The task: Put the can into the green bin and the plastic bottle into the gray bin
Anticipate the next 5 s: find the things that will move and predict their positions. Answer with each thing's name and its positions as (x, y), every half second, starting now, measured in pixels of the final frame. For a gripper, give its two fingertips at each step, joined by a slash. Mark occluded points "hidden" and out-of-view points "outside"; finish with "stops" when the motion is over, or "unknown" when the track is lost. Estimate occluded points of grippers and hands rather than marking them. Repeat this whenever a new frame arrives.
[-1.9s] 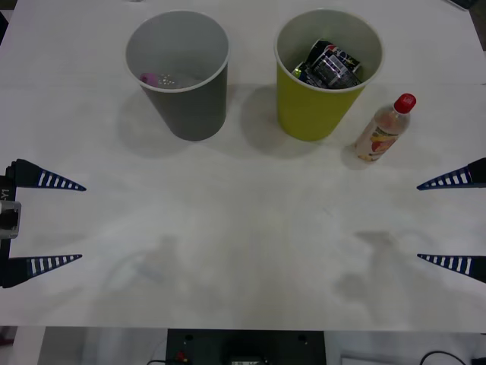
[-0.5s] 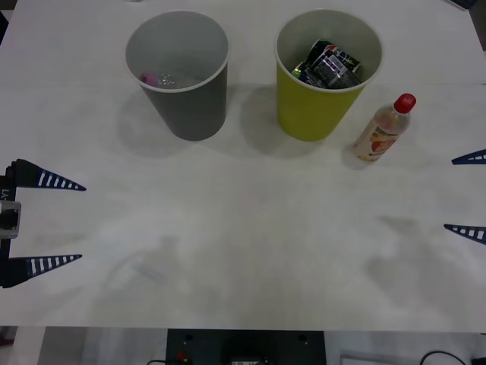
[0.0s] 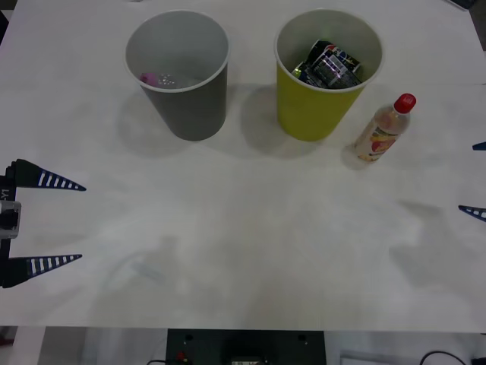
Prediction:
plastic bottle with red cap: (384, 130) (384, 130) (384, 130) (384, 130) (384, 130) (384, 130) (384, 130) (384, 130) (378, 128) (381, 126) (396, 136)
robot's right gripper: (464, 204)/(477, 149) (455, 196)/(476, 147) (437, 186)/(466, 147) (417, 176)/(451, 146) (397, 171)/(432, 146) (375, 154)/(413, 134) (360, 145)/(398, 127) (346, 135)/(384, 118) (355, 131)/(373, 123) (362, 127)/(371, 123) (378, 143)/(385, 136)

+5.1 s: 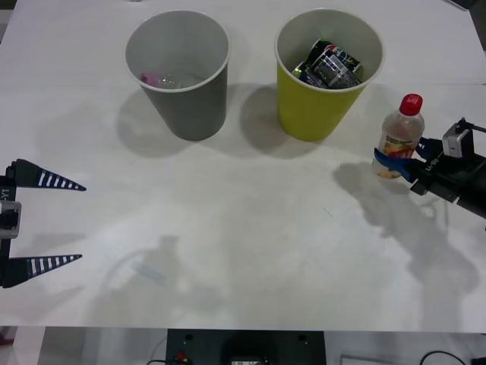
plastic bottle with red cap: (399, 138) (400, 134) (394, 120) (379, 98) (361, 73) (312, 33) (250, 7) (196, 4) (169, 16) (174, 51) (183, 49)
robot's right gripper: (380, 145)/(387, 137) (379, 145)/(387, 137) (372, 135)/(379, 126) (360, 118)/(369, 110) (341, 93)/(349, 82) (299, 49)/(306, 38) (240, 17)/(249, 7) (172, 2)/outside (150, 7)/outside (135, 20)/outside (182, 15)/outside

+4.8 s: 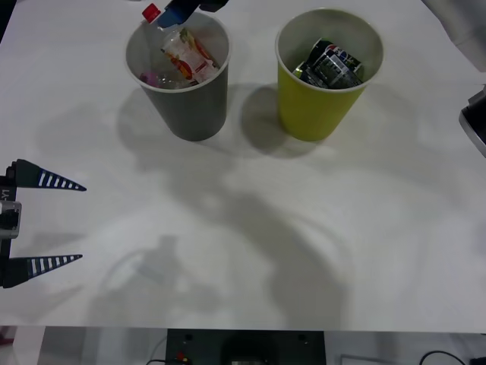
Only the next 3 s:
robot's right gripper: (157, 16)/outside (228, 27)/outside (307, 62)/(329, 12) (358, 125)/(369, 65) (398, 177)/(400, 114) (426, 218)/(422, 153) (435, 239)/(429, 174)

